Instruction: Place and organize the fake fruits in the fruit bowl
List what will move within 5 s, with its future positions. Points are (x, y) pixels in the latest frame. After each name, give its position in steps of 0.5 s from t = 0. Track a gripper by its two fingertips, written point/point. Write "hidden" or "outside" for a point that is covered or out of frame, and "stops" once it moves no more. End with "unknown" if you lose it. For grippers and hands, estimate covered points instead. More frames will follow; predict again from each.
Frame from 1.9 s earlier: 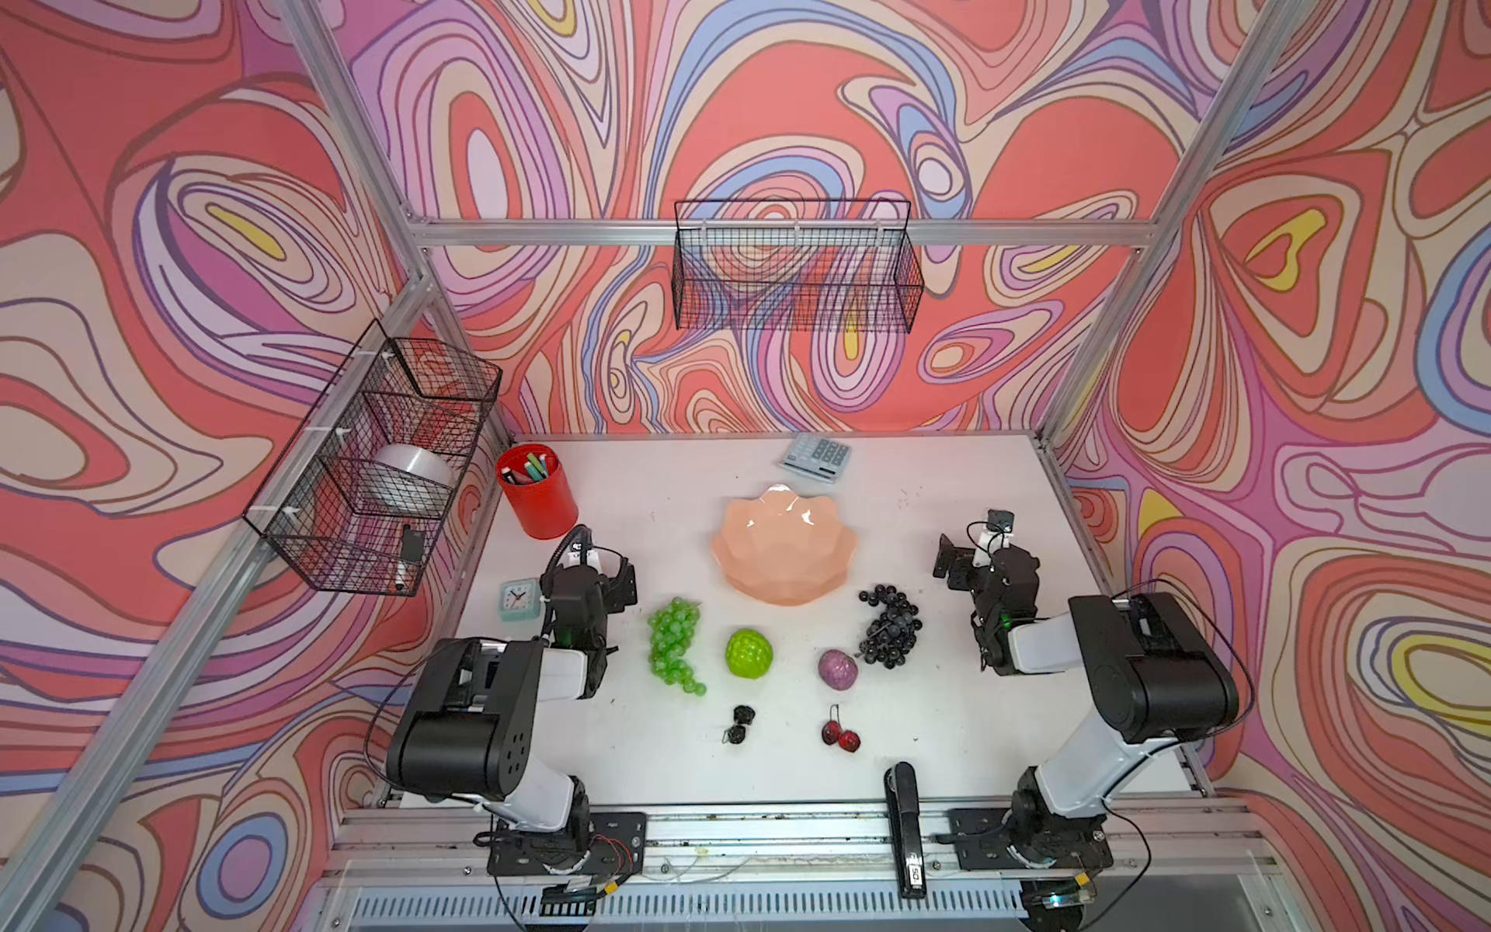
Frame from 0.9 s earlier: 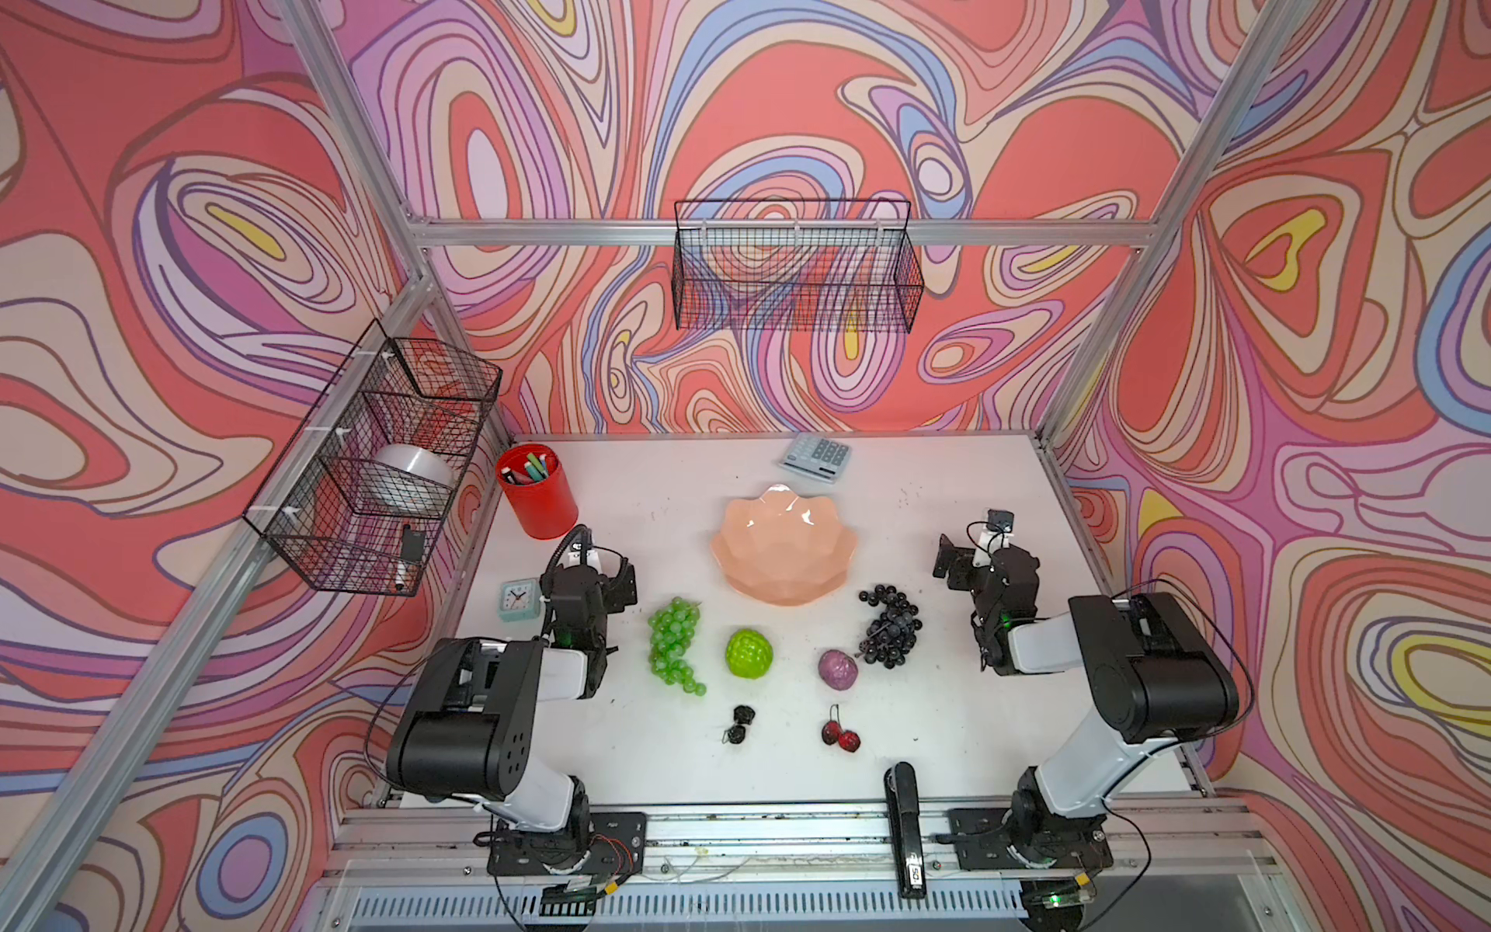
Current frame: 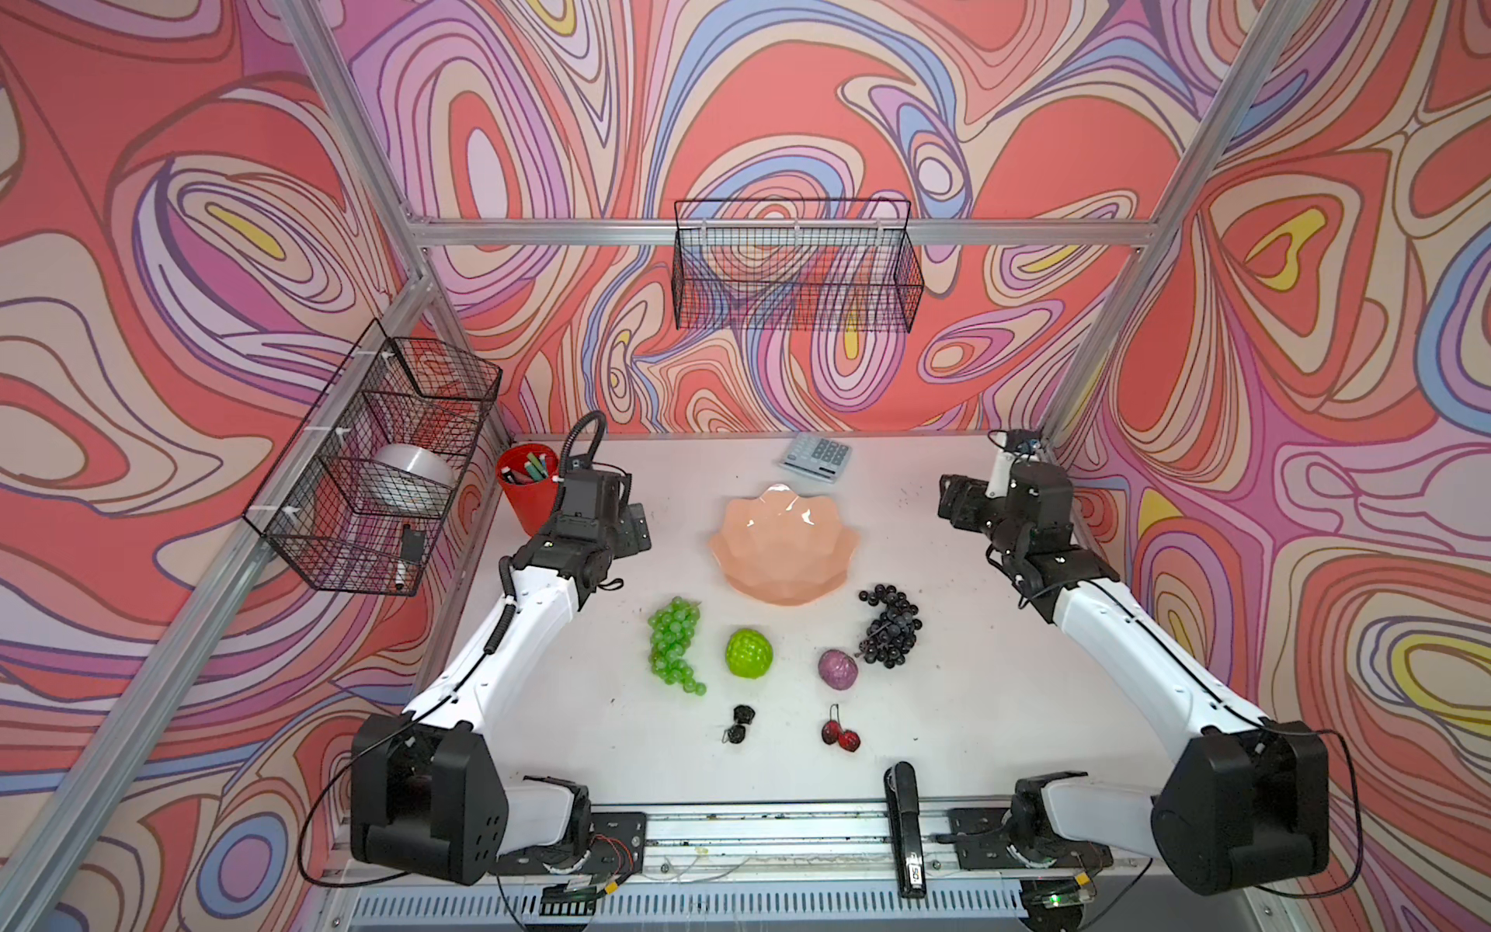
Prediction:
round green fruit: (748, 652) (748, 652) (748, 652) (748, 652) (751, 652) (753, 649) (753, 588) (782, 527) stops
robot's left gripper: (578, 534)/(634, 521) (641, 611)/(687, 606) (704, 639)/(752, 646) (727, 642)/(776, 653) (731, 651)/(775, 662) (742, 650)/(768, 657) (730, 599)/(763, 603) (775, 522)/(806, 526) (767, 521)/(797, 523) stops
robot's right gripper: (942, 479)/(987, 488) (893, 570)/(930, 571) (872, 603)/(906, 601) (855, 612)/(890, 611) (854, 618)/(889, 617) (854, 617)/(889, 615) (850, 614)/(884, 612) (834, 612)/(868, 606) (832, 632)/(866, 625) stops

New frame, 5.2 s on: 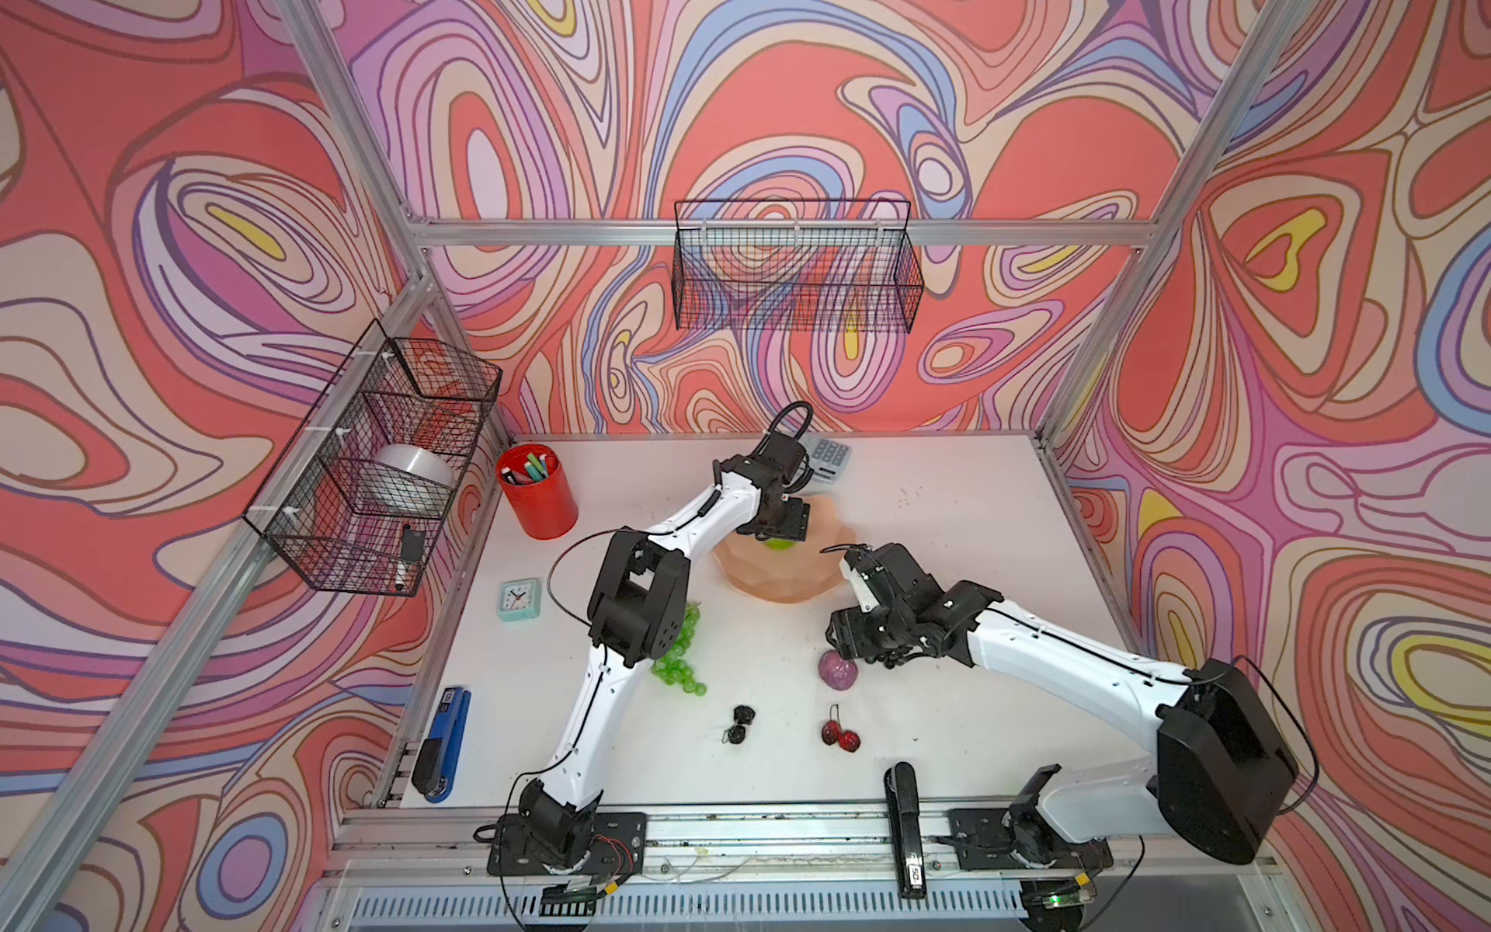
round purple fruit: (836, 669) (836, 669) (836, 669) hidden hidden hidden hidden (816, 540) stops
robot's left gripper: (762, 527)/(801, 531) (758, 499)/(807, 503) (719, 566)/(767, 566) (704, 580)/(754, 579) (702, 580)/(752, 579) (687, 576)/(739, 575) (652, 600)/(706, 596) (638, 619)/(693, 610) (633, 621)/(689, 612) (648, 623)/(701, 619) (667, 602)/(711, 605)
robot's right gripper: (828, 636)/(864, 628) (829, 627)/(868, 616) (816, 640)/(853, 625) (818, 671)/(852, 654) (818, 671)/(845, 658) (807, 657)/(832, 644) (782, 547)/(807, 537) (801, 539)/(824, 530) (799, 538)/(823, 529) (793, 538)/(828, 524) (798, 515)/(835, 500)

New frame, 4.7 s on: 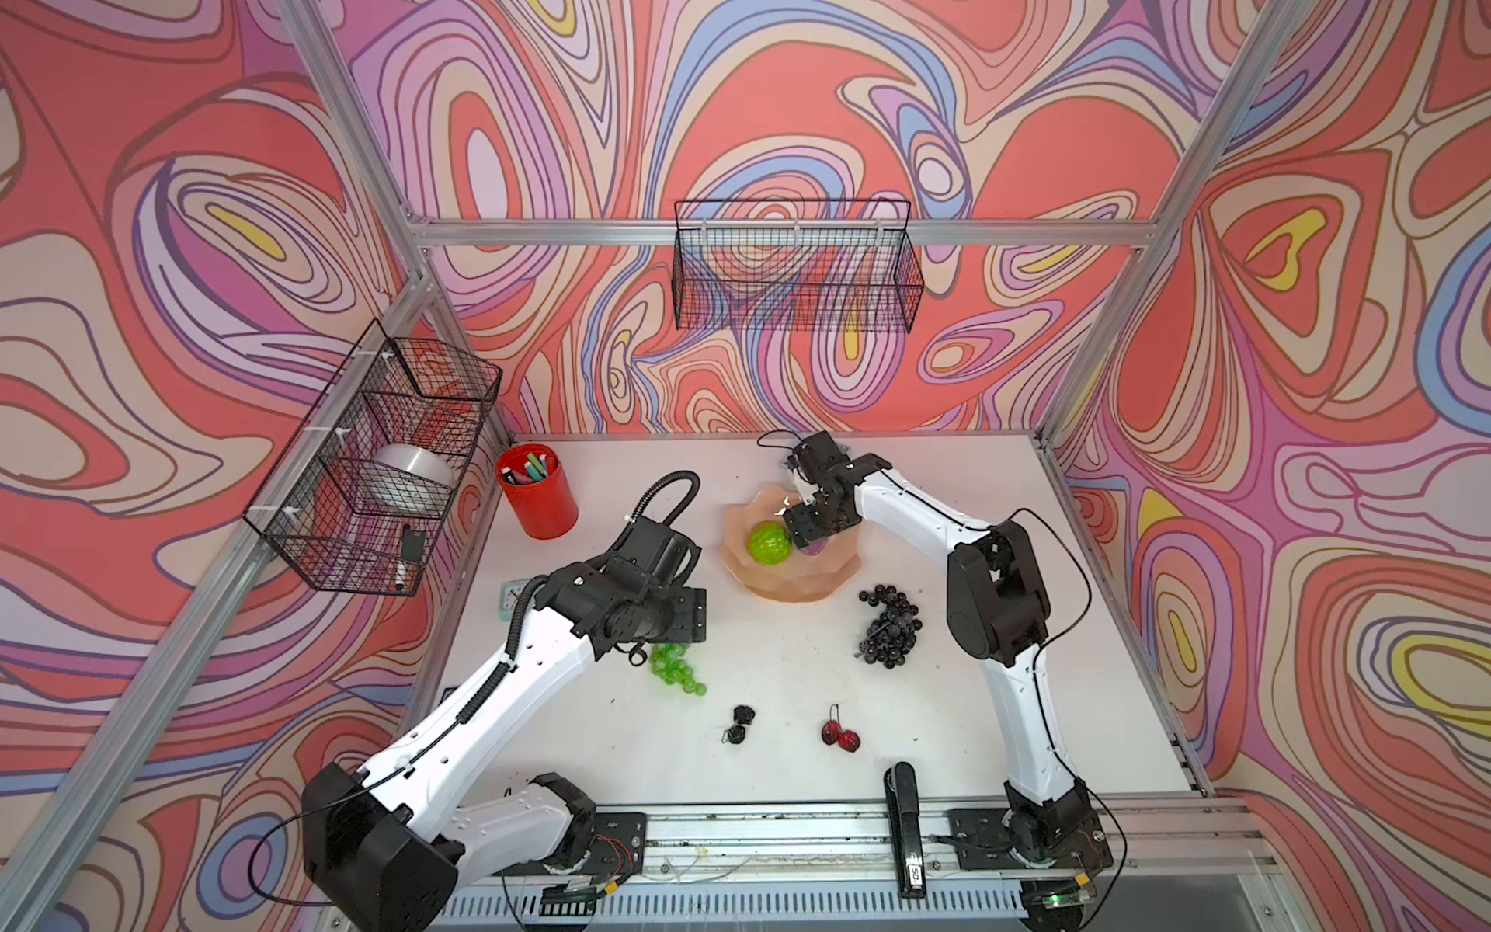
green grape bunch: (676, 645) (676, 645) (676, 645) (676, 645) (676, 645) (676, 645) (685, 642) (705, 580) (761, 532) (796, 544) (794, 559)
robot's left gripper: (652, 619)/(702, 618) (682, 593)/(721, 598) (682, 599)/(715, 607) (687, 607)/(703, 611) (688, 605)/(700, 608) (691, 606)/(691, 606) (690, 587)/(691, 587) (705, 535)/(705, 535) (767, 489)/(768, 489) (810, 505)/(810, 505) (815, 520)/(815, 520)
robot's right gripper: (795, 535)/(831, 520) (799, 532)/(836, 518) (808, 560)/(846, 547) (809, 565)/(846, 553) (811, 569)/(847, 557) (811, 571)/(848, 560) (812, 573)/(848, 562) (810, 568)/(846, 557) (844, 523)/(883, 518) (846, 538)/(884, 532) (849, 543)/(886, 537)

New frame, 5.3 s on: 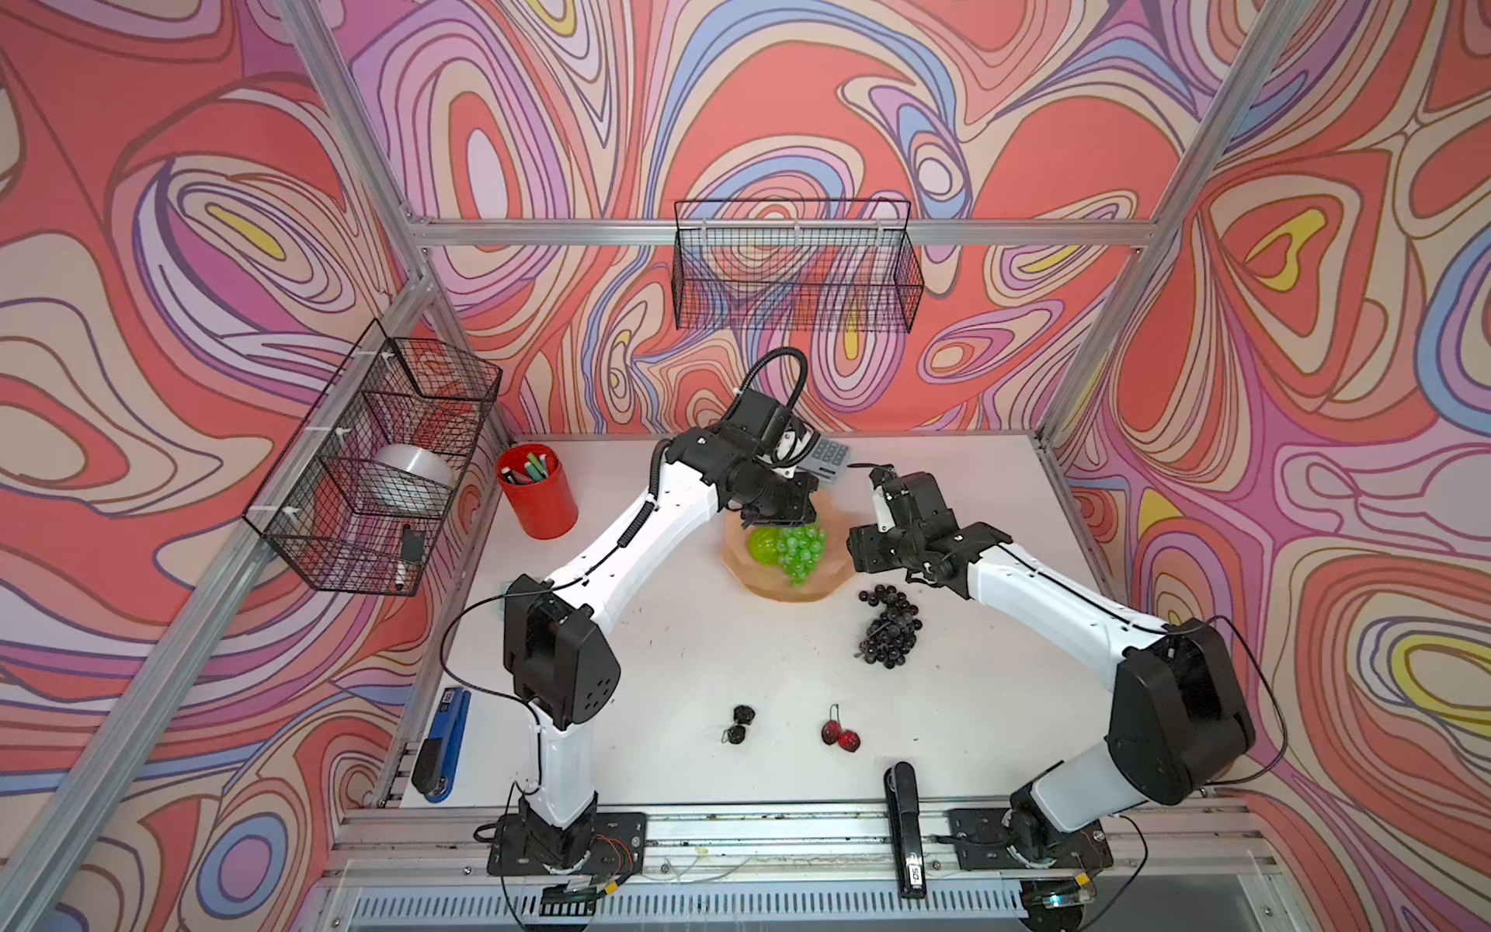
green grape bunch: (797, 550) (801, 562) (783, 563) stops
robot's left gripper: (815, 518)/(816, 518) (806, 538)/(807, 538) (771, 546)/(771, 546) (754, 546)/(754, 545) (752, 543)/(753, 543) (739, 532)/(770, 531) (718, 528)/(756, 526) (707, 558)/(746, 554) stops
robot's right gripper: (849, 544)/(887, 538) (850, 546)/(888, 539) (851, 546)/(888, 539) (849, 549)/(887, 543) (848, 553)/(885, 546) (858, 563)/(897, 558) (842, 632)/(879, 620) (853, 660)/(885, 644) (849, 648)/(877, 631) (862, 638)/(870, 632) (871, 633)/(872, 633)

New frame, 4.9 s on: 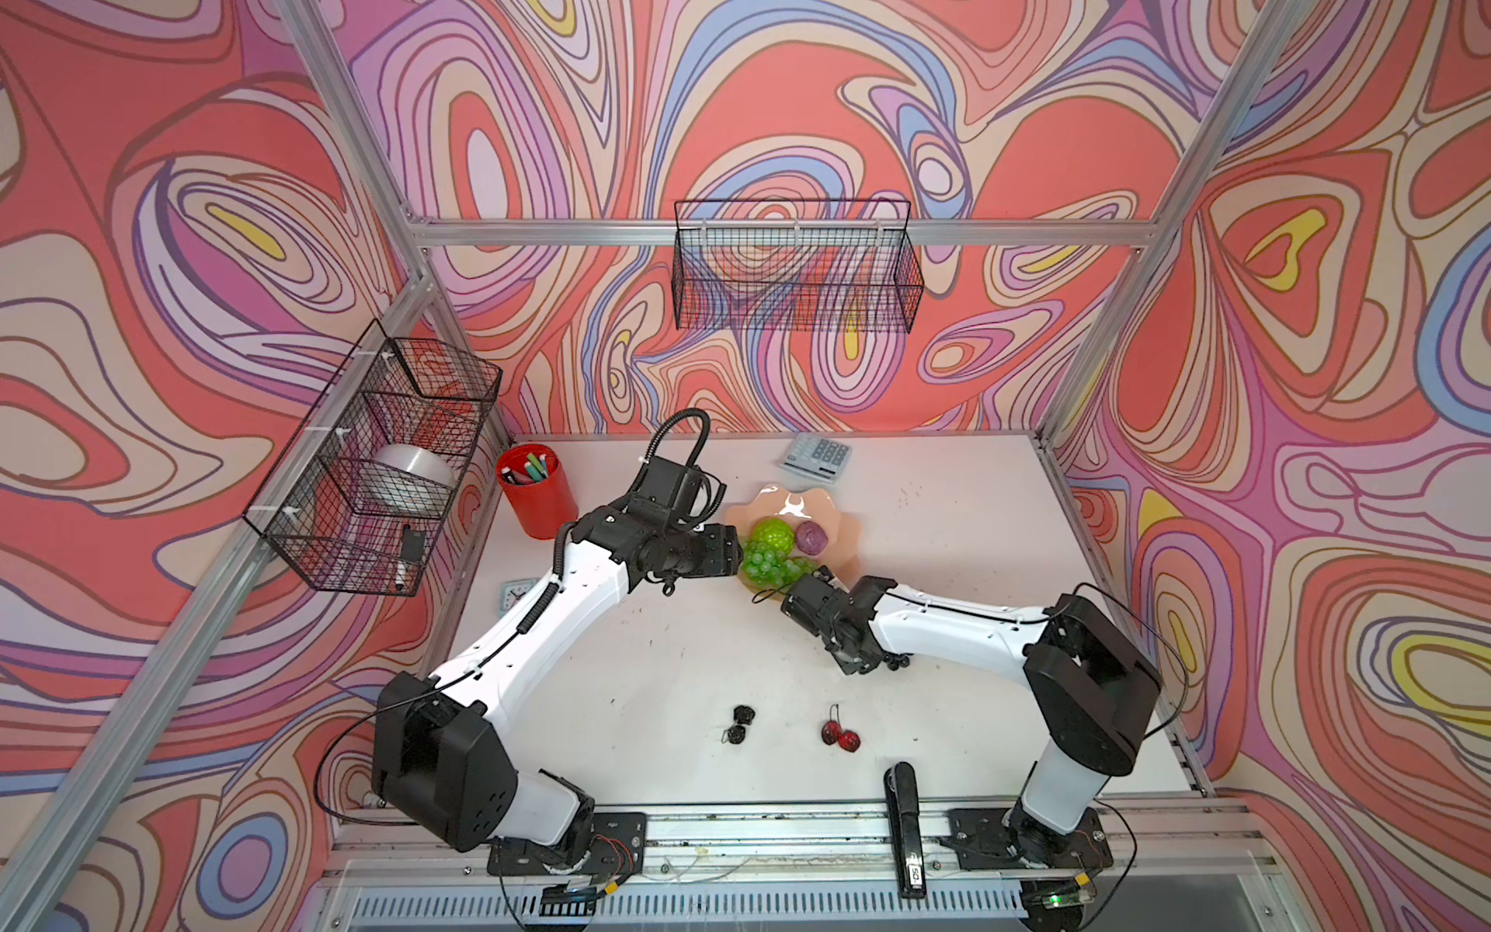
black grape bunch: (885, 638) (861, 614) (840, 576) (821, 527) (828, 539) (834, 545) (836, 543) (834, 543) (830, 539) stops
robot's right gripper: (870, 635)/(871, 634) (861, 595)/(863, 594) (854, 530)/(855, 529) (834, 475)/(835, 475) (826, 489)/(828, 488) (837, 499)/(839, 499) (840, 506)/(841, 506) (836, 504)/(837, 503) (817, 491)/(818, 490) (799, 495)/(801, 494) (788, 496)/(790, 494)

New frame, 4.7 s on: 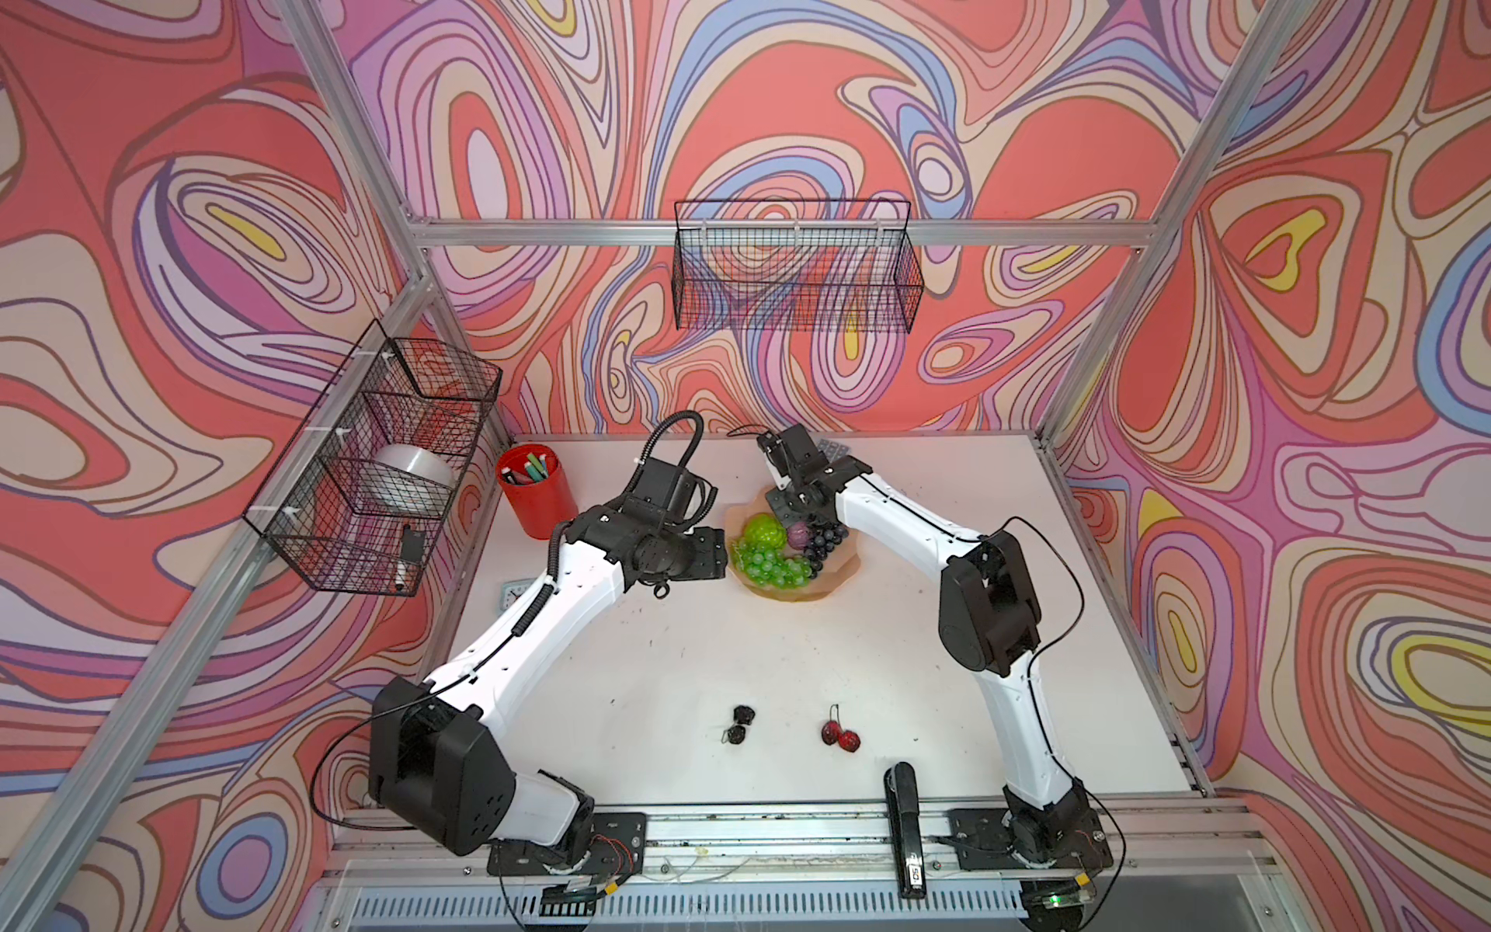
robot's left gripper: (685, 562)/(727, 559) (684, 563)/(725, 560) (679, 562)/(722, 559) (678, 561)/(721, 558) (677, 562)/(720, 559) (675, 564)/(719, 560) (684, 589)/(725, 587) (696, 717)/(738, 721) (714, 733)/(743, 733) (722, 736)/(734, 736) (718, 731)/(718, 731)
robot's right gripper: (791, 497)/(792, 496) (781, 500)/(794, 492) (779, 506)/(798, 495) (826, 487)/(840, 483) (819, 506)/(828, 505) (805, 501)/(812, 500) (807, 478)/(824, 476) (823, 541)/(845, 537) stops

